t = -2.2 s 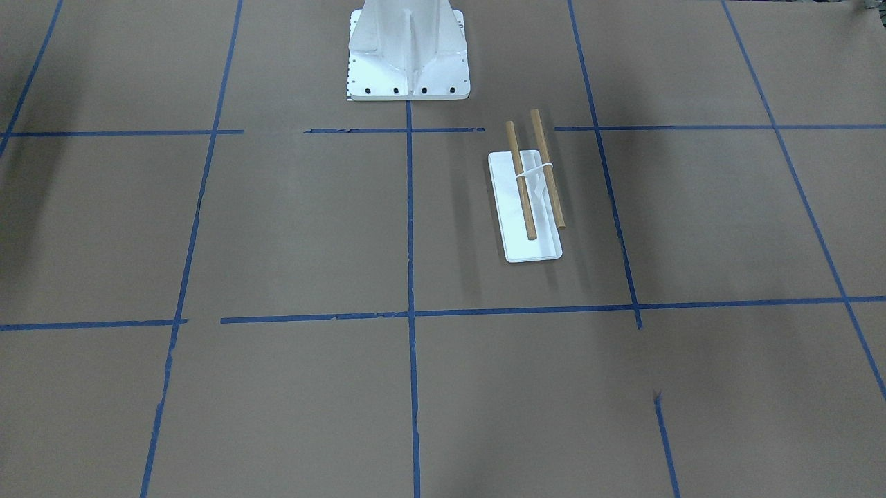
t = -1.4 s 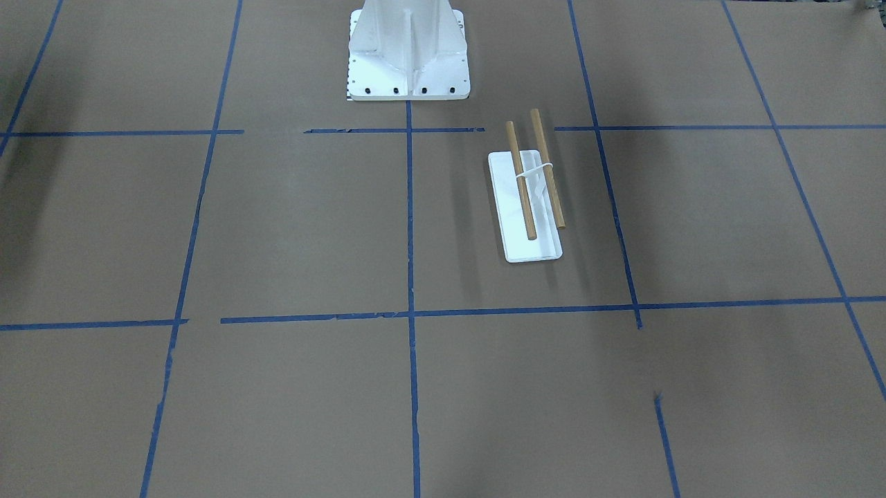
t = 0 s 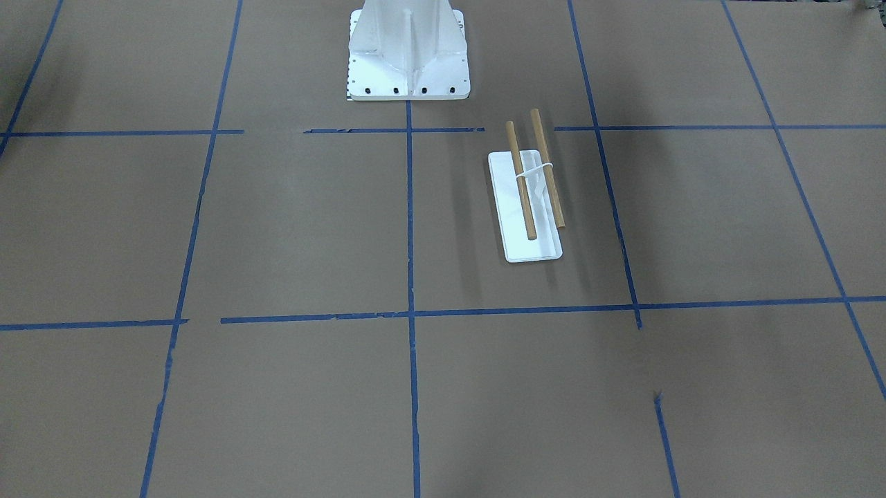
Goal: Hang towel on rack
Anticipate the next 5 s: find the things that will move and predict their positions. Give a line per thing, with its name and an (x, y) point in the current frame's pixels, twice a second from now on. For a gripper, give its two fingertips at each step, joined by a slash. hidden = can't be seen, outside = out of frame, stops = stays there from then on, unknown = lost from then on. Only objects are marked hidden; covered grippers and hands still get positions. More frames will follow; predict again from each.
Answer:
purple towel: hidden hidden hidden hidden hidden hidden (140, 245) (208, 238) (284, 230) (336, 223) (350, 215)
robot's left gripper: outside outside outside outside/(877, 165) outside/(875, 177) (883, 208)/(828, 197) (830, 242)/(769, 220) (748, 233)/(691, 203) (605, 203)/(558, 183) (487, 189)/(454, 195) (429, 184)/(403, 196)
robot's right gripper: outside outside outside outside outside outside (60, 190)/(60, 191) (168, 192)/(167, 192) (266, 179)/(265, 179) (336, 155)/(336, 156) (353, 141)/(353, 142)

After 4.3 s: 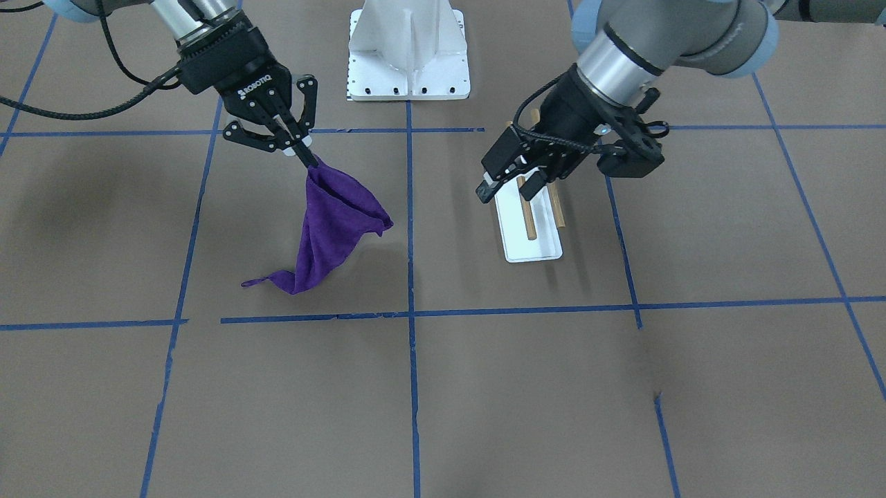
purple towel: (331, 225) (344, 218) (358, 211) (369, 203) (374, 197) (379, 191) (414, 184) (461, 181) (509, 191) (531, 192) (531, 195)
robot's left gripper: (526, 195)/(484, 195) (444, 184)/(417, 195) (418, 184)/(392, 198) (413, 186)/(389, 200) (402, 195)/(397, 198) (403, 185)/(402, 186) (430, 156)/(429, 156) (488, 148)/(487, 148) (556, 168)/(554, 168) (582, 181)/(581, 181) (600, 197)/(578, 190)
robot's right gripper: (314, 165)/(313, 165) (349, 145)/(349, 146) (358, 137)/(357, 137) (364, 127)/(363, 127) (363, 126)/(362, 126) (369, 122)/(345, 139) (331, 137)/(279, 167) (261, 163)/(205, 188) (175, 195)/(117, 220) (118, 202)/(58, 227) (85, 206)/(24, 226)

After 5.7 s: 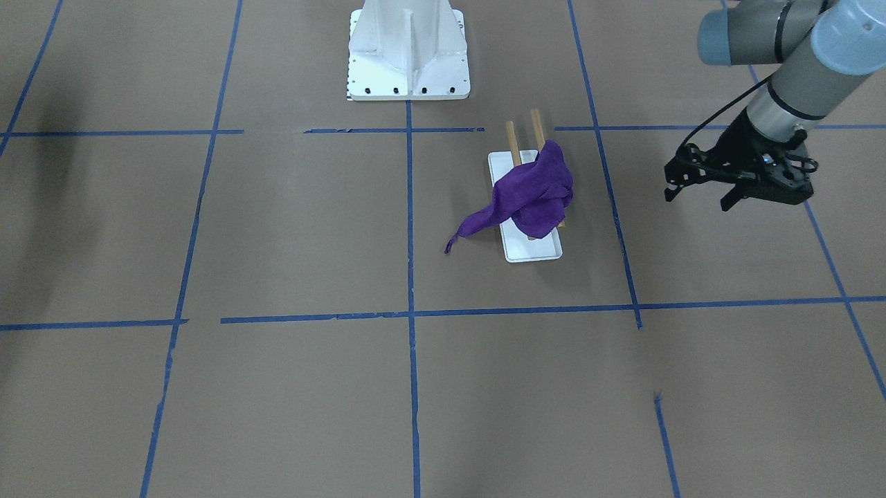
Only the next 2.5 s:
robot's left gripper: (722, 207)/(671, 197) (875, 204)/(817, 202) outside/(874, 164) outside/(880, 160) outside outside

